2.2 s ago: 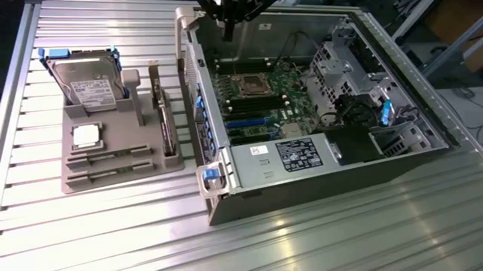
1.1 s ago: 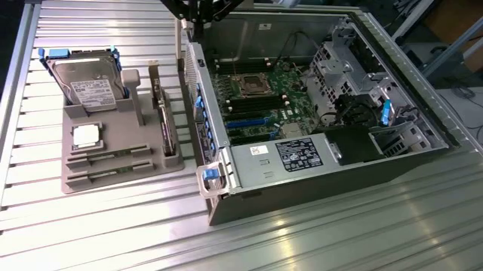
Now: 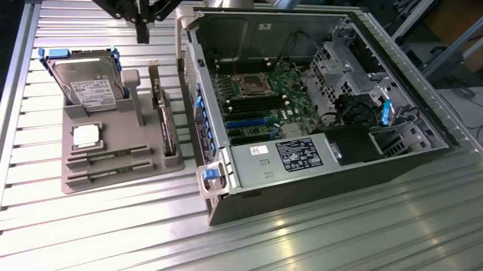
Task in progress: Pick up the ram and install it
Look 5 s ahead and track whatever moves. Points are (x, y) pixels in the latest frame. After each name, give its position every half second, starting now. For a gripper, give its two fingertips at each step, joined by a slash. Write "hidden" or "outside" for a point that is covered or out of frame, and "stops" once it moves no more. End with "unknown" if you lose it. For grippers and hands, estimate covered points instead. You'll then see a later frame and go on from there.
gripper: (139, 33)/(138, 33) (114, 40)/(114, 40) (116, 65)/(115, 65) (117, 88)/(117, 88) (117, 93)/(117, 93) (117, 93)/(116, 93) (116, 93)/(115, 93) (115, 93)/(114, 93) (113, 95)/(113, 95) stops

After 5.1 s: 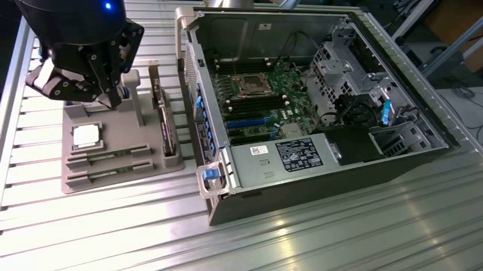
gripper: (111, 97)/(111, 97) (110, 99)/(110, 99) (110, 100)/(110, 100) (109, 101)/(109, 101) (109, 103)/(109, 103) (109, 99)/(109, 108) (103, 103)/(103, 116) (106, 110)/(105, 122) (107, 116)/(108, 128) (108, 123)/(109, 135) (110, 129)/(111, 140)

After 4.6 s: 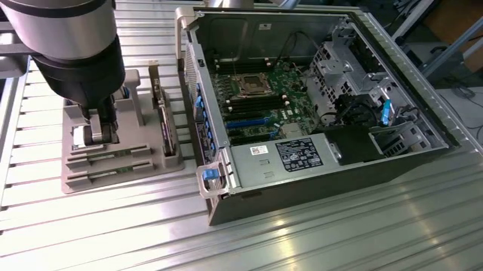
gripper: (108, 124)/(109, 135) (110, 130)/(111, 141) (111, 135)/(112, 146) (112, 139)/(112, 150) (111, 142)/(112, 153) (111, 148)/(111, 159) (112, 154)/(113, 165) (111, 156)/(112, 167) (110, 158)/(111, 169) (109, 159)/(110, 169) (110, 164)/(110, 165)

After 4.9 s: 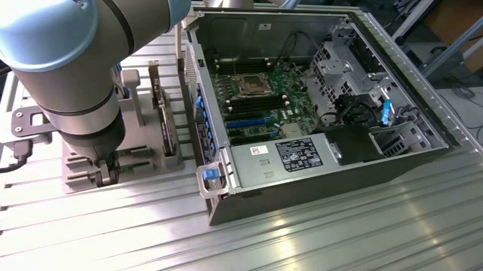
green RAM stick: (109, 170) (108, 168) (103, 162) (96, 152) (88, 141) (79, 127) (75, 114) (97, 109) (122, 105) (159, 104) (196, 102)
gripper: (110, 164)/(110, 165) (109, 162)/(109, 164) (105, 155)/(105, 156) (98, 143)/(98, 144) (91, 130)/(91, 132) (82, 115)/(82, 116) (72, 97)/(72, 98) (84, 96)/(84, 98) (129, 95)/(130, 97) (161, 94)/(161, 96) (203, 92)/(203, 94)

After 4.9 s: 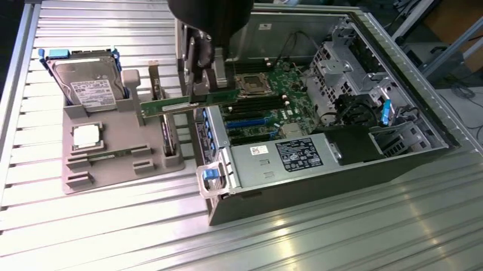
green RAM stick: (190, 102) (218, 101) (246, 99) (272, 96) (294, 85) (305, 76) (308, 69) (307, 68) (304, 71) (302, 75) (296, 78)
gripper: (197, 93)/(198, 94) (224, 92)/(224, 93) (244, 91)/(245, 92) (279, 87)/(279, 88) (301, 76)/(302, 77) (314, 68)/(315, 69) (316, 55)/(316, 56) (316, 55)/(316, 56) (310, 61)/(311, 62) (307, 65)/(307, 66) (300, 68)/(301, 69)

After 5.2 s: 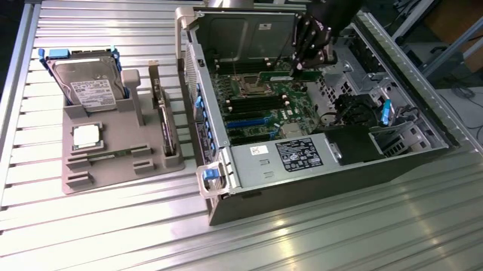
green RAM stick: (291, 77) (284, 82) (278, 87) (275, 89) (272, 92) (269, 94) (266, 97) (262, 100) stops
gripper: (292, 68)/(293, 69) (286, 74)/(286, 75) (283, 77)/(283, 78) (279, 78)/(280, 79) (275, 83)/(275, 84) (270, 86)/(270, 87) (267, 90)/(267, 90) stops

